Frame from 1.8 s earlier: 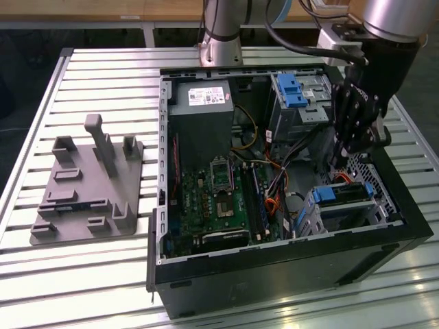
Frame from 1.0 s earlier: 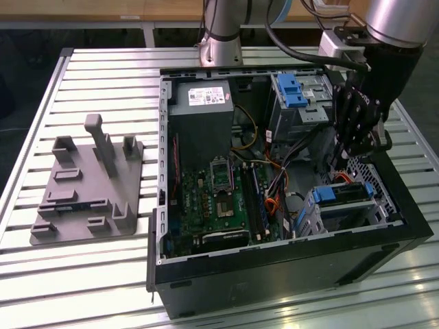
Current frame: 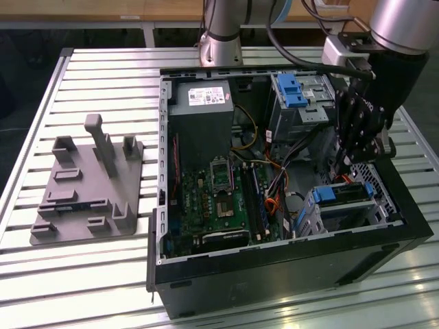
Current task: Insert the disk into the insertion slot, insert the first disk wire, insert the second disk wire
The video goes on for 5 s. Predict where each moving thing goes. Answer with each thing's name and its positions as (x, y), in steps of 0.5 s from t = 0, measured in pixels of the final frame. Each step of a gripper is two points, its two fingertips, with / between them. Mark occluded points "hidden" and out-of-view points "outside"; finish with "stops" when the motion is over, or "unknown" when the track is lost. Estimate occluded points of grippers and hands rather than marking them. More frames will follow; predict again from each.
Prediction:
blue SATA cable with black connector: (341, 169) (342, 172) (343, 173) (343, 174) (343, 174) (343, 175) (344, 175) (344, 176) (345, 177) stops
gripper: (346, 157)/(347, 159) (348, 158)/(350, 160) (349, 159)/(350, 161) (349, 159)/(350, 161) (349, 160)/(350, 162) (350, 160)/(351, 162) (350, 160)/(351, 162) (350, 160)/(351, 162) (351, 162)/(353, 164) stops

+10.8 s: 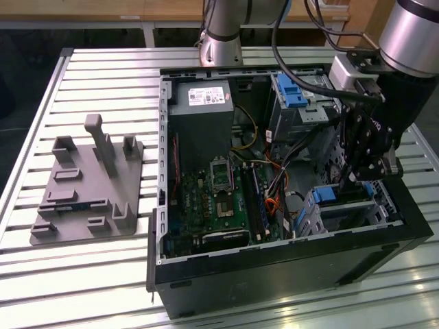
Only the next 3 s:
gripper: (353, 169)/(354, 171) (353, 169)/(354, 171) (353, 170)/(354, 172) (352, 163)/(358, 171) (357, 154)/(364, 162) (363, 143)/(370, 151) (365, 140)/(372, 148)

